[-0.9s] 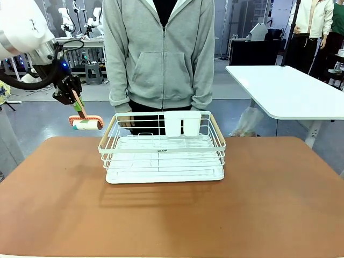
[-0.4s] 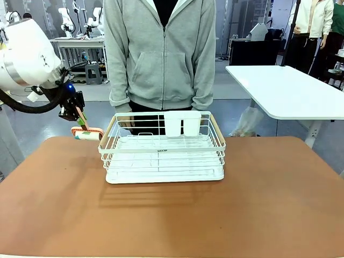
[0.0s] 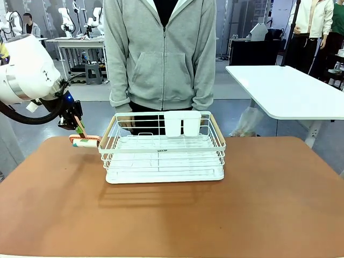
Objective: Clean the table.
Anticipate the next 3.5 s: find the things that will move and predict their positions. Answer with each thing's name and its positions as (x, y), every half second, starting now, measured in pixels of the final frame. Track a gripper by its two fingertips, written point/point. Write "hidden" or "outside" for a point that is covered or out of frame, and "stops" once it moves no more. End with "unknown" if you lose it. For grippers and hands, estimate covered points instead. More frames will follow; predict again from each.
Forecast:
pink lint roller: (84, 138) (84, 141) (84, 144) (83, 147) (83, 152) (83, 155) stops
robot's left gripper: (82, 128)/(80, 131) (82, 132)/(80, 135) (82, 135)/(80, 140) (80, 129)/(72, 144) (70, 131)/(57, 147) (66, 125)/(53, 140) stops

